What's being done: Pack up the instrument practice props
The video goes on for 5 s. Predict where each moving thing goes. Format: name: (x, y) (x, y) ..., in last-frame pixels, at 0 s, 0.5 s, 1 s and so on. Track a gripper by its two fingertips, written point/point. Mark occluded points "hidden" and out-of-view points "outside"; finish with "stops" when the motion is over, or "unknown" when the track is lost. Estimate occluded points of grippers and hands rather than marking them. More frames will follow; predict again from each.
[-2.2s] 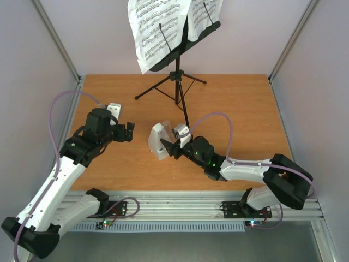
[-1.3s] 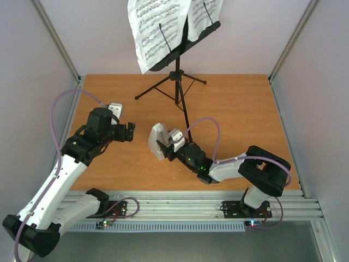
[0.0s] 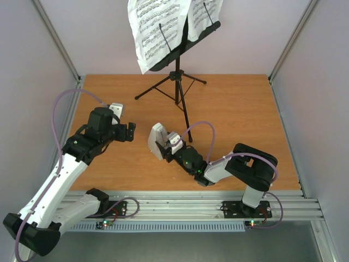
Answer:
robot's left gripper: (113, 121)/(135, 126) (113, 121)/(135, 126) (113, 121)/(135, 126) (114, 121)/(135, 126) (114, 121)/(136, 126) (114, 121)/(136, 126) (119, 121)/(140, 127) (157, 123)/(172, 133) (155, 118)/(171, 129) (155, 120)/(169, 130) (157, 124)/(167, 131)
robot's right gripper: (157, 142)/(166, 132) (156, 142)/(166, 132) (157, 143)/(166, 133) (157, 143)/(166, 133) (156, 143)/(165, 132) (156, 148)/(169, 131) (168, 148)/(182, 131) (185, 145)/(201, 129) (190, 140)/(208, 126) stops

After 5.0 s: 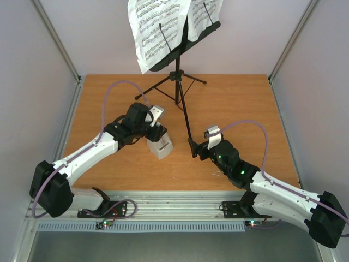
white metronome: (159, 141) (158, 140) (157, 138) (157, 134) stops
clear plastic metronome cover: (163, 137) (163, 136) (162, 134) (162, 130) stops
robot's left gripper: (157, 124)/(167, 131) (158, 124)/(166, 130) (153, 121)/(162, 124) (149, 118)/(161, 118) (145, 116)/(165, 117) (146, 119)/(165, 120) (139, 125)/(157, 126) (143, 127)/(159, 129) stops
robot's right gripper: (189, 141)/(207, 127) (189, 141)/(207, 127) (189, 141)/(207, 128) (189, 145)/(207, 133) (185, 143)/(202, 132) (171, 152)/(186, 143) (163, 147)/(174, 141) (162, 149)/(171, 143) (166, 142)/(176, 136) (162, 146)/(172, 138) (164, 144)/(173, 137)

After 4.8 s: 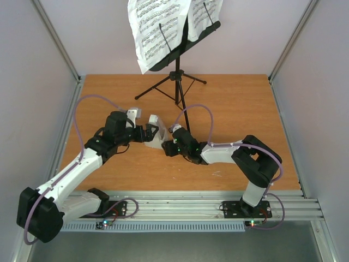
robot's left gripper: (142, 127)/(158, 128) (141, 127)/(158, 129) (143, 114)/(161, 115) (147, 113)/(164, 113) (150, 116)/(165, 116) (153, 117)/(166, 118) (153, 117)/(165, 118) stops
robot's right gripper: (162, 146)/(171, 138) (166, 142)/(175, 135) (157, 148)/(171, 135) (157, 150)/(171, 137) (157, 149)/(172, 137) (157, 148)/(171, 136) (157, 151)/(172, 139) (155, 150)/(169, 138) (154, 148)/(169, 137) (155, 147)/(169, 137) (156, 146)/(167, 138)

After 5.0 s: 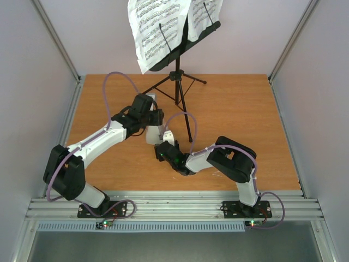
white metronome: (155, 129) (156, 130) (157, 131) (158, 131) (141, 128) (118, 123) (101, 122) stops
clear plastic metronome cover: (161, 125) (162, 126) (163, 127) (164, 128) (147, 124) (123, 119) (105, 116) stops
robot's left gripper: (153, 114)/(164, 115) (153, 114)/(164, 115) (149, 116)/(168, 120) (153, 118)/(166, 121) (149, 117)/(161, 120) (101, 112)/(113, 110) (86, 113)/(104, 108) (80, 86)/(102, 81) (100, 102)/(122, 102) (95, 108)/(117, 107) (92, 108)/(115, 107)
robot's right gripper: (156, 146)/(167, 138) (155, 150)/(169, 138) (168, 146)/(184, 132) (195, 136)/(215, 126) (202, 137)/(222, 128) (205, 136)/(226, 127) (206, 136)/(227, 127) (204, 125)/(225, 116) (185, 80)/(203, 71) (175, 65)/(187, 55) (172, 61)/(181, 52)

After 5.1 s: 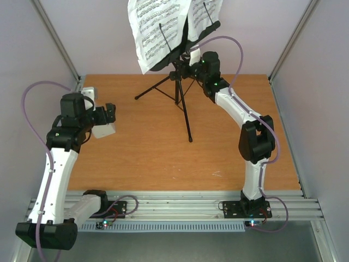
black tripod music stand: (178, 59) (178, 59) (180, 59) (182, 60) (178, 64) (186, 66) stops
sheet music page: (157, 29) (157, 29) (155, 29) (150, 30) (130, 33) (140, 32) stops
sheet music page: (203, 15) (203, 15) (209, 18) (214, 21) (212, 28) (225, 33) stops
robot's left gripper: (92, 108)/(115, 107) (91, 108)/(114, 106) (91, 108)/(114, 107) (92, 108)/(114, 107) (93, 108)/(115, 107) (93, 109)/(116, 107) (93, 109)/(116, 107) (93, 109)/(115, 107) (96, 106)/(118, 106) (121, 79)/(138, 87) (139, 75)/(154, 81)
robot's right gripper: (172, 61)/(180, 52) (172, 61)/(176, 56) (172, 60)/(175, 57) (178, 66)/(182, 63) (177, 75)/(181, 74) (186, 80)/(190, 79) (180, 85)/(197, 80) (179, 98)/(200, 87) (196, 118)/(216, 100) (187, 97)/(206, 72) (169, 61)/(186, 41)

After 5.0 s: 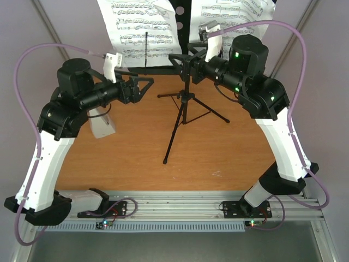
sheet music page: (142, 32) (142, 31) (140, 33) (140, 31) (142, 29) (158, 23) (209, 22) (259, 48) (247, 68) (205, 101) (194, 129)
robot's left gripper: (139, 74)/(154, 80) (139, 62)/(152, 65) (144, 56)/(152, 58) (150, 53)/(154, 54) (151, 54)/(152, 54) (152, 53)/(152, 53) (151, 51)/(151, 51) (150, 48)/(150, 48) (137, 51)/(153, 53) (117, 86)/(137, 95) (135, 131)/(149, 136)
robot's right gripper: (169, 60)/(186, 40) (169, 42)/(182, 27) (160, 38)/(167, 28) (165, 27)/(167, 23) (171, 19)/(171, 19) (183, 14)/(183, 14) (237, 14)/(237, 14) (290, 39)/(290, 39) (275, 56)/(275, 56) (222, 94)/(222, 94) (205, 132)/(205, 132)

